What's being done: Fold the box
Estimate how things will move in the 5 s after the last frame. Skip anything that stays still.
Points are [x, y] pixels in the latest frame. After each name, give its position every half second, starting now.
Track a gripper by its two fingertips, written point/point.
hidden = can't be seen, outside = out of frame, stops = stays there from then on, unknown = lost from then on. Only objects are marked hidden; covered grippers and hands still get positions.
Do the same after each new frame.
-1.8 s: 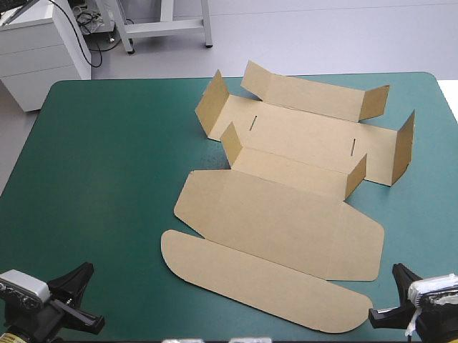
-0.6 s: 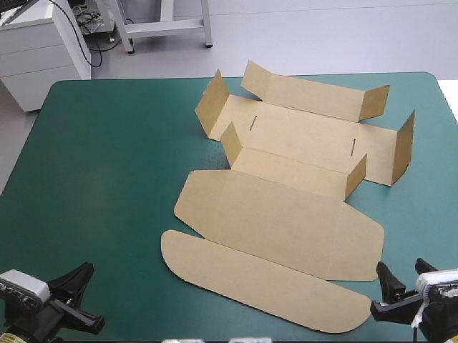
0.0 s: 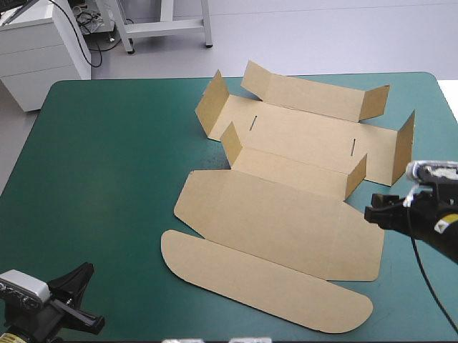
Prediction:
brown cardboard box: [288, 198] [288, 198] [288, 198] [289, 198] [297, 197] [291, 194] [267, 208] [243, 221] [236, 226] [234, 228] [233, 229]
right gripper: [376, 197]/[411, 196] [351, 170]/[383, 172] [343, 170]/[372, 176] [344, 182]/[364, 187] [350, 163]/[357, 163] [325, 144]/[329, 142] [283, 153]/[285, 149] [251, 165]/[252, 160] [243, 168]/[243, 163] [239, 170]/[240, 163] [261, 136]/[267, 129]

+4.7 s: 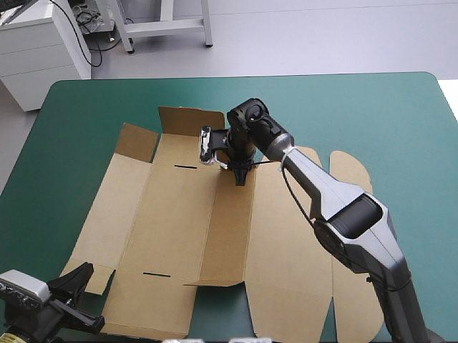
left gripper: [87, 264]/[92, 268] [85, 263]/[91, 267] [84, 262]/[89, 266] [83, 262]/[88, 266] [78, 259]/[96, 268] [69, 256]/[110, 272] [37, 224]/[79, 235] [54, 199]/[91, 210] [55, 210]/[78, 206] [76, 227]/[94, 229] [81, 230]/[100, 231]
right gripper: [238, 170]/[239, 164] [274, 118]/[283, 110] [310, 66]/[326, 55] [355, 131]/[368, 122] [373, 214]/[380, 208] [368, 260]/[373, 256] [365, 262]/[370, 258] [365, 262]/[370, 258] [363, 264]/[368, 259] stops

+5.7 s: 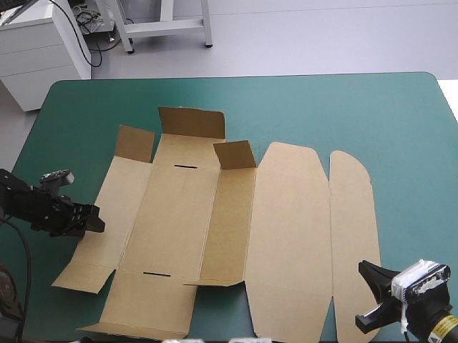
brown cardboard box: [233, 229] [233, 229] [233, 229] [240, 228] [247, 226] [240, 218] [239, 215] [239, 238] [237, 240] stops
left gripper: [89, 233]/[104, 228] [92, 232]/[103, 228] [101, 229]/[107, 225] [116, 232]/[120, 228] [131, 231]/[136, 227] [135, 192]/[141, 187] [177, 155]/[182, 153] [211, 164]/[214, 160] [208, 158]/[210, 153] stops
right gripper: [359, 266]/[364, 262] [359, 266]/[364, 262] [359, 266]/[364, 262] [359, 266]/[364, 262] [359, 266]/[364, 262] [359, 266]/[364, 262] [359, 266]/[364, 262] [359, 266]/[364, 262] [359, 264]/[364, 260] [363, 253]/[368, 249] [370, 234]/[375, 230]

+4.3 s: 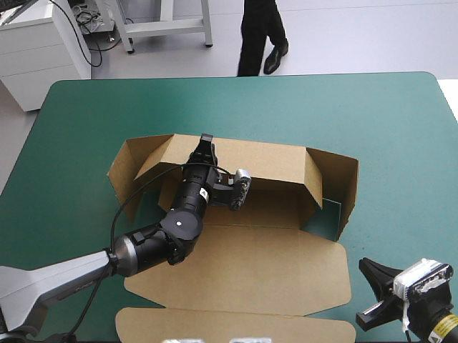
right gripper: [360, 262]/[365, 258] [367, 243]/[372, 238] [374, 223]/[379, 219] [381, 202]/[385, 199] [366, 152]/[371, 149] [360, 135]/[365, 134] [352, 140]/[357, 141] [332, 137]/[337, 138] [316, 147]/[321, 150] [317, 171]/[321, 174] [305, 186]/[309, 190]

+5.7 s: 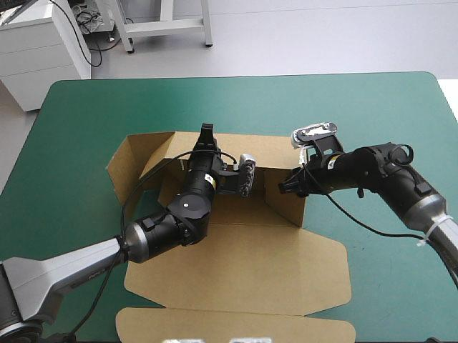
brown cardboard box: [228, 241] [228, 239] [228, 239] [228, 239] [236, 240] [247, 231] [262, 221] [272, 209] [277, 194] [277, 202] [284, 220]
left gripper: [208, 153]/[209, 148] [208, 152]/[210, 147] [209, 152]/[210, 146] [210, 162]/[212, 145] [222, 191]/[226, 159] [218, 202]/[222, 165] [197, 181]/[182, 110] [139, 152]/[138, 119] [88, 144]/[131, 156] [75, 181]/[118, 191] [84, 208]/[108, 215]
right gripper: [289, 185]/[296, 187] [288, 179]/[309, 180] [293, 182]/[314, 180] [298, 181]/[304, 181] [294, 178]/[300, 177] [304, 167]/[310, 166] [317, 148]/[324, 148] [323, 139]/[329, 138] [319, 127]/[324, 126] [322, 136]/[328, 135] [328, 150]/[333, 149]

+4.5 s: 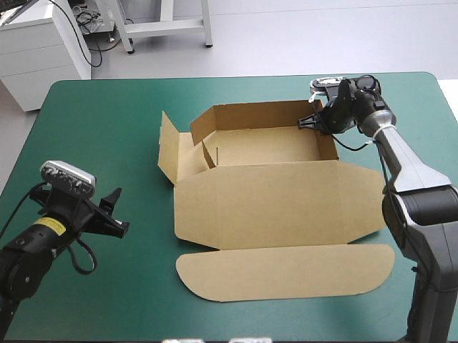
brown cardboard box: [276, 201] [283, 219] [290, 236] [291, 237] [291, 237] [291, 236] [290, 234] [289, 232] [294, 217] [299, 200] [301, 189]
left gripper: [74, 179]/[119, 189] [84, 206]/[109, 213] [93, 232]/[99, 236] [90, 236]/[97, 239] [95, 236]/[101, 239] [95, 236]/[102, 239] [95, 236]/[102, 239] [95, 236]/[102, 239] [107, 207]/[114, 209] [121, 175]/[128, 176] [134, 150]/[140, 151]
right gripper: [322, 134]/[327, 134] [328, 149]/[333, 148] [333, 162]/[338, 161] [326, 150]/[337, 148] [334, 136]/[346, 135] [335, 139]/[346, 138] [335, 146]/[343, 145] [334, 152]/[340, 151] [351, 140]/[357, 139] [370, 126]/[376, 126] [382, 117]/[388, 116]

